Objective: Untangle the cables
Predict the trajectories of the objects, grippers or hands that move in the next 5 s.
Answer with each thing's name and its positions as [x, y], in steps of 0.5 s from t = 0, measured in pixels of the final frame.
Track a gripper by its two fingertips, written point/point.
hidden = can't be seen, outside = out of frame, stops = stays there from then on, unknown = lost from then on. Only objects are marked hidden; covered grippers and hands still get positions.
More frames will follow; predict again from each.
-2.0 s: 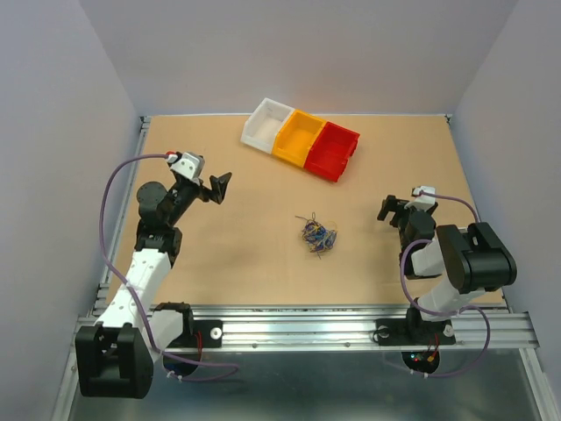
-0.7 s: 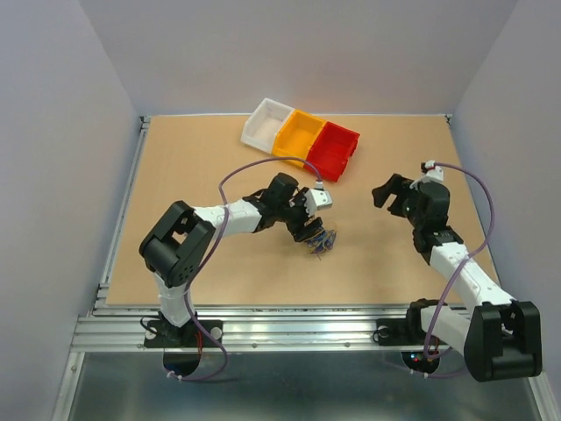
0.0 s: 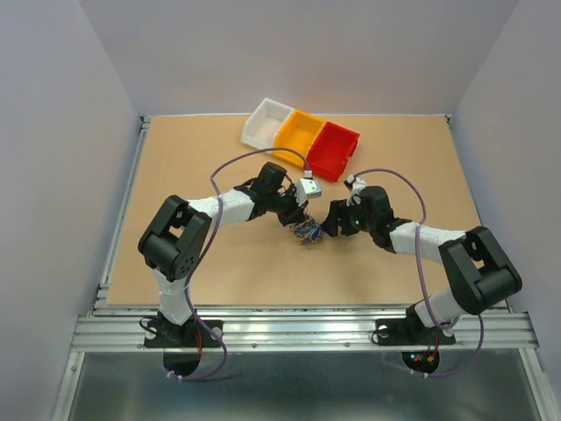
tangled bundle of thin cables: [308, 231] [306, 231] [299, 205] [295, 206] [302, 215] [317, 206] [351, 220] [327, 223] [318, 221] [314, 208] [312, 193]
thin yellow cable: [306, 231] [305, 231] [295, 204] [292, 203] [298, 212] [312, 204] [348, 223] [326, 225] [314, 223] [309, 211] [307, 197]
thin yellow cable: [308, 232] [306, 233] [297, 206] [294, 204] [300, 214] [315, 206] [350, 223] [328, 225] [318, 223] [313, 210] [311, 194]
robot's left gripper: [305, 220]/[305, 220] [305, 220]/[305, 220] [280, 189]/[280, 189] [285, 193]/[285, 193] [296, 205]/[296, 205] [288, 180]/[288, 180] [249, 165]/[262, 174] [295, 194]/[305, 214] [309, 205]/[315, 227] [321, 211]/[322, 214] [311, 189]/[312, 191]
robot's right gripper: [320, 226]/[335, 223] [315, 227]/[320, 224] [339, 200]/[339, 200] [319, 214]/[336, 206] [307, 216]/[307, 216] [336, 196]/[336, 196] [352, 205]/[352, 205] [335, 209]/[335, 209] [322, 206]/[322, 206] [330, 201]/[330, 201] [357, 191]/[359, 191]

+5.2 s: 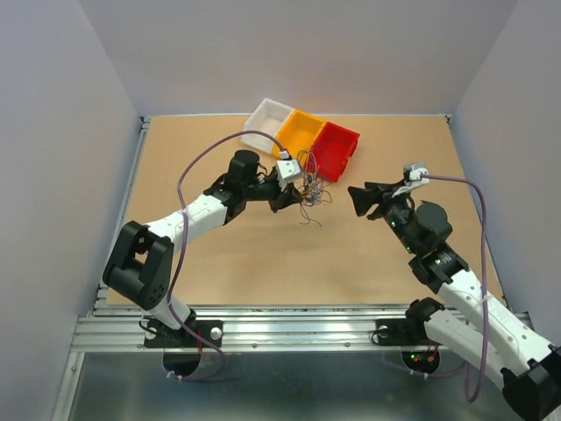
tangled bundle of thin cables: [311, 187] [312, 202] [309, 205] [307, 206] [302, 203] [296, 205] [293, 213] [290, 221] [290, 213] [282, 157] [272, 144]
thin yellow cable: [306, 192] [302, 209] [297, 213] [292, 217] [286, 209] [280, 202] [276, 205] [272, 208] [277, 197] [262, 132] [230, 112]
thin yellow cable: [310, 188] [311, 205] [307, 209] [305, 213] [299, 209] [293, 209] [290, 214] [286, 219] [287, 211] [284, 172] [273, 153]
robot's left gripper: [302, 197]/[303, 199] [306, 215]/[307, 217] [305, 211]/[306, 219] [298, 198]/[301, 223] [307, 207]/[307, 210] [268, 173]/[268, 173] [248, 166]/[248, 166] [283, 199]/[283, 199] [290, 192]/[290, 192] [279, 104]/[279, 104] [216, 69]/[216, 69]
robot's right gripper: [346, 187]/[361, 183] [317, 206]/[330, 194] [318, 205]/[318, 205] [321, 200]/[321, 200] [315, 206]/[315, 206] [355, 185]/[355, 185] [375, 193]/[387, 193] [307, 227]/[318, 211] [287, 224]/[291, 211] [278, 220]/[278, 219] [301, 185]/[301, 185]

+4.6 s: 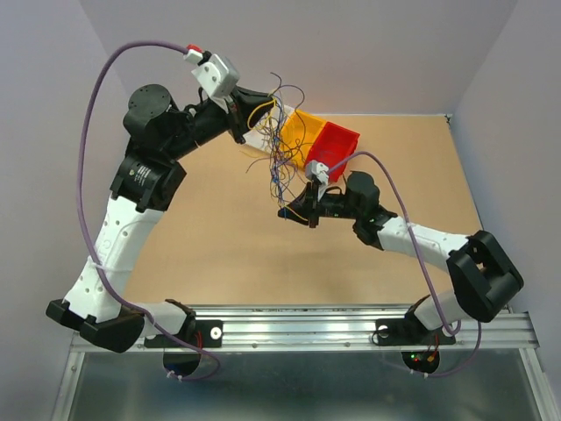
tangled bundle of thin cables: [280, 149] [271, 143] [297, 188] [317, 220] stops
thin yellow cable: [259, 123] [226, 110] [213, 115] [240, 192] [254, 241] [250, 245] [246, 249] [243, 233] [241, 214] [241, 156] [249, 123]
thin yellow cable: [283, 167] [272, 151] [283, 192] [294, 223] stops
robot's left gripper: [273, 96]/[273, 96] [206, 65]/[206, 65] [170, 93]/[187, 96] [232, 123]/[249, 135] [261, 159]/[273, 172] [240, 203]/[255, 223] [239, 222]/[253, 242] [242, 232]/[248, 240] [238, 225]/[238, 225] [233, 126]/[233, 126] [250, 107]/[250, 107]
robot's right gripper: [278, 217]/[278, 217] [309, 182]/[309, 181] [372, 194]/[374, 195] [358, 200]/[368, 200] [317, 212]/[331, 206] [303, 219]/[325, 207] [308, 209]/[331, 197] [309, 209]/[332, 197] [312, 205]/[336, 194] [302, 157]/[326, 158] [305, 145]/[321, 149]

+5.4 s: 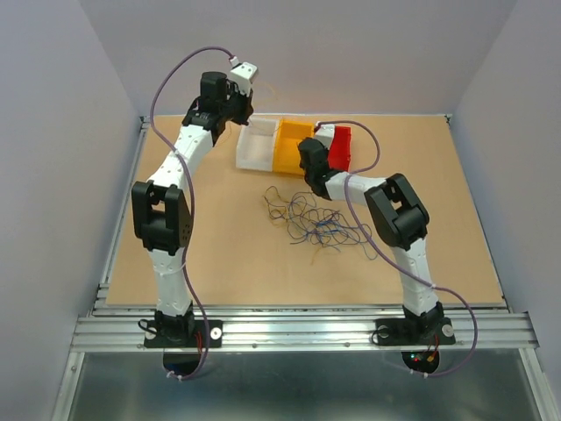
white, yellow and red bin tray: [294, 146] [286, 163] [281, 174] stops
thin yellow cable: [255, 101] [248, 110] [244, 123] [247, 146] [246, 167] stops
robot's left gripper: [252, 110]/[252, 110] [241, 128]/[241, 128] [231, 134]/[231, 134] [237, 150]/[237, 150] [240, 165]/[240, 165] [234, 165]/[243, 165] [226, 148]/[245, 152] [206, 174]/[224, 180] [213, 191]/[222, 196] [225, 193]/[233, 200] [222, 194]/[231, 201]
robot's right gripper: [309, 153]/[316, 155] [297, 175]/[303, 176] [298, 177]/[305, 178] [299, 177]/[306, 178] [300, 177]/[306, 178] [300, 177]/[307, 178] [297, 179]/[308, 180] [291, 175]/[306, 177] stops

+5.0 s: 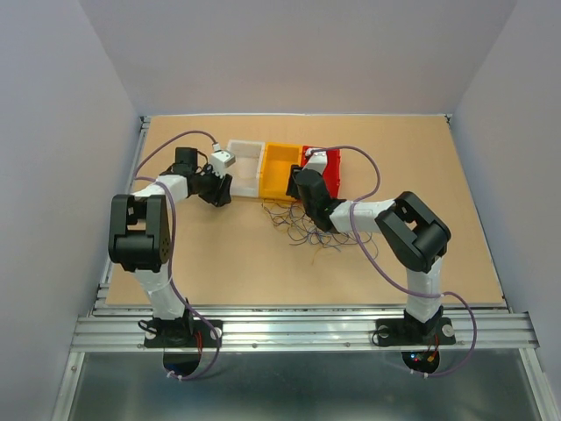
tangled bundle of thin cables: [317, 225] [317, 225] [317, 225] [316, 226] [305, 232] [293, 244] [293, 245] [293, 252] [288, 266] [285, 262] [280, 252]
thin yellow cable: [295, 228] [295, 228] [295, 228] [295, 229] [292, 235] [282, 249] [280, 249] [280, 246] [279, 238] [257, 177] [217, 84]
robot's left gripper: [222, 194]/[231, 201] [204, 177]/[221, 187] [260, 187]/[273, 204] [274, 185]/[288, 200] [253, 174]/[269, 187] [265, 175]/[279, 196] [266, 190]/[275, 218] [287, 211]/[287, 211] [279, 209]/[279, 209] [279, 152]/[279, 152] [175, 23]/[175, 23]
robot's right gripper: [291, 178]/[304, 178] [276, 183]/[297, 181] [301, 194]/[325, 191] [315, 232]/[334, 226] [307, 238]/[307, 238] [302, 213]/[302, 213] [292, 213]/[292, 213] [294, 216]/[296, 209] [298, 232]/[312, 213] [269, 245]/[274, 227] [264, 243]/[268, 225]

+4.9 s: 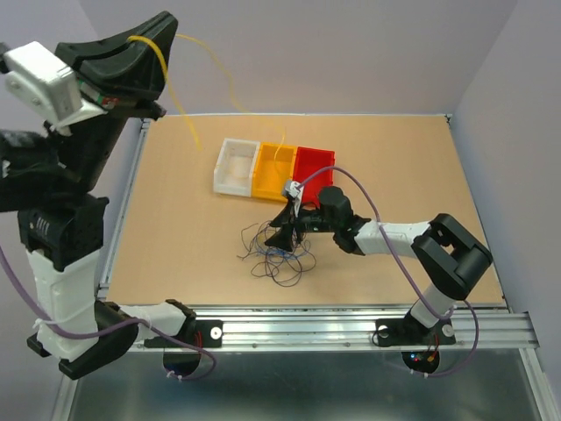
thin yellow cable: [215, 83] [229, 90] [244, 98] [241, 109] [237, 124] [236, 141] [235, 158] [232, 167] stops
robot's left gripper: [180, 12]/[180, 12] [245, 82]/[245, 82] [241, 91]/[241, 91] [231, 104]/[231, 104] [229, 106]/[229, 106] [229, 133]/[229, 133] [232, 158]/[232, 158] [230, 167]/[230, 167] [226, 162]/[235, 166] [224, 156]/[229, 159] [224, 171]/[231, 175]
robot's right gripper: [264, 243]/[268, 227] [281, 211]/[294, 189] [296, 196]/[317, 184] [297, 197]/[318, 187] [298, 196]/[319, 186] [299, 198]/[320, 188] [299, 198]/[320, 189] [298, 200]/[319, 190] [294, 208]/[313, 199] [271, 191]/[288, 180] [254, 173]/[268, 164]

